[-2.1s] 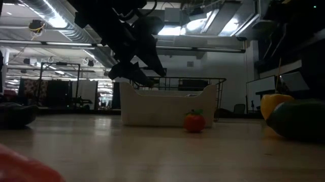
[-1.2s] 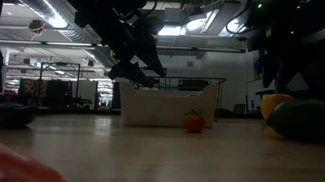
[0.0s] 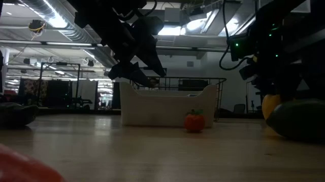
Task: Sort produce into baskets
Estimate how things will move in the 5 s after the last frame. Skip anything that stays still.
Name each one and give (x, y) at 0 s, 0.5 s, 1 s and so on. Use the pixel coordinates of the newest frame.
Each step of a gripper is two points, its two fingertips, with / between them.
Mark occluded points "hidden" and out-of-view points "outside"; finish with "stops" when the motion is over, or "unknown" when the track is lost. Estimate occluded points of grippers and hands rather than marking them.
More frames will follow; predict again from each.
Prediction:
yellow bell pepper: (278, 109) (259, 83) (234, 57) (212, 65) (197, 76) (188, 58) (177, 56) (164, 74) (164, 88) (163, 96) (162, 100)
robot's left gripper: (152, 86)/(164, 76) (152, 86)/(164, 76) (152, 86)/(164, 76) (152, 86)/(164, 76) (152, 86)/(164, 76) (153, 79)/(163, 69) (129, 54)/(135, 40) (110, 43)/(114, 28) (80, 56)/(80, 43) (63, 57)/(53, 43) (54, 77)/(30, 68)
robot's right gripper: (286, 106)/(272, 107) (275, 92)/(264, 94) (237, 51)/(232, 55) (205, 57)/(202, 59) (201, 75)/(198, 76) (190, 52)/(186, 55) (184, 41)/(176, 47) (168, 71)/(162, 75) (166, 88)/(160, 89) (164, 86)/(157, 89) (170, 72)/(163, 76)

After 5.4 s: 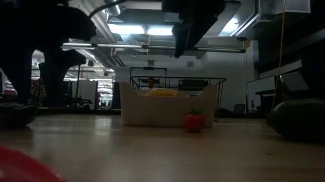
long dark green vegetable: (14, 115) (15, 115) (16, 114) (18, 107) (82, 73) (158, 37) (157, 59) (154, 75) hidden hidden hidden
robot's left gripper: (53, 99)/(24, 95) (44, 114)/(11, 116) (34, 120)/(19, 122) (43, 112)/(34, 113) (117, 65)/(114, 62) (180, 23)/(180, 17) (176, 56)/(177, 54) (172, 66)/(173, 64) (173, 64)/(175, 61) (150, 39)/(148, 31) (71, 56)/(54, 45)
robot's right gripper: (188, 45)/(177, 55) (221, 21)/(207, 36) (257, 45)/(247, 59) (257, 54)/(247, 66) (252, 52)/(243, 64) (251, 52)/(243, 64) (248, 50)/(240, 63) stops

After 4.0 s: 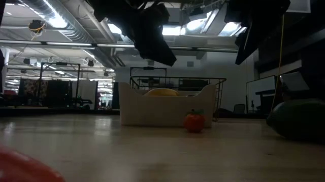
pale beige vegetable: hidden hidden hidden hidden hidden hidden hidden hidden hidden (115, 55) (128, 68)
robot's left gripper: (173, 64)/(175, 61) (150, 39)/(148, 31) (71, 56)/(54, 45) (7, 93)/outside (0, 110)/outside outside outside outside outside (93, 77)/(90, 74) (156, 56)/(156, 54)

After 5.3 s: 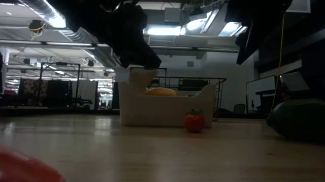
pale beige vegetable: (141, 81) (136, 91) stops
green avocado: (302, 120) (302, 120) (302, 120) (302, 120) (302, 120) (290, 110) (240, 75) (196, 54) (184, 65) (179, 69) hidden
robot's left gripper: (159, 67)/(160, 64) (159, 68)/(161, 63) (159, 68)/(161, 63) (159, 68)/(161, 63) (159, 68)/(161, 63) (159, 68)/(161, 63) (159, 68)/(161, 63) (153, 50)/(155, 43) (151, 38)/(152, 30) stops
robot's right gripper: (248, 47)/(239, 61) (244, 20)/(239, 51) (259, 21)/(260, 53) (311, 71)/(305, 92) (319, 120)/(310, 125) (317, 125)/(309, 127) (249, 71)/(242, 77) (197, 56)/(196, 56) (184, 68)/(186, 68) (179, 73)/(182, 73) (177, 72)/(180, 73)

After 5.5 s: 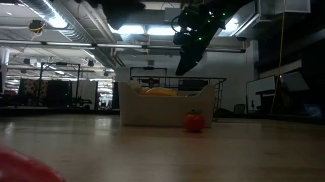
long red pepper: (19, 169) (19, 169) (19, 169) (19, 169) (19, 169) (19, 169) (67, 134) (114, 100) (161, 66) hidden hidden
robot's left gripper: (146, 8)/outside outside outside outside (24, 57)/outside outside outside (65, 124)/(25, 125) (166, 72)/(164, 71) (172, 79)/(174, 79) (171, 79)/(174, 79)
robot's right gripper: (177, 72)/(181, 73) (177, 72)/(181, 73) (177, 72)/(181, 73) (177, 72)/(181, 73) (178, 72)/(181, 73) (178, 72)/(182, 73) (180, 73)/(183, 74) (209, 43)/(209, 48) (236, 31)/(235, 43) (241, 13)/(235, 33) outside/(235, 20)

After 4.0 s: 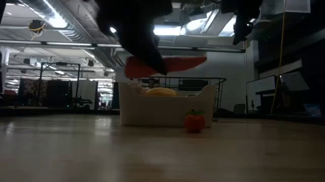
yellow lemon: hidden hidden hidden hidden hidden hidden hidden hidden (250, 49) (208, 53) (181, 56)
robot's left gripper: (166, 72)/(164, 71) (172, 79)/(174, 79) (171, 79)/(174, 79) (171, 79)/(174, 79) (171, 79)/(174, 79) (171, 79)/(174, 79) (171, 79)/(174, 79) (171, 77)/(174, 78) (154, 43)/(155, 39) (123, 15)/(122, 7) (118, 28)/(117, 20)
robot's right gripper: (236, 31)/(235, 43) (241, 13)/(235, 33) outside/(235, 20) outside/(263, 12) outside outside outside outside (261, 42)/(241, 47) (190, 42)/(185, 42) (180, 51)/(180, 51)

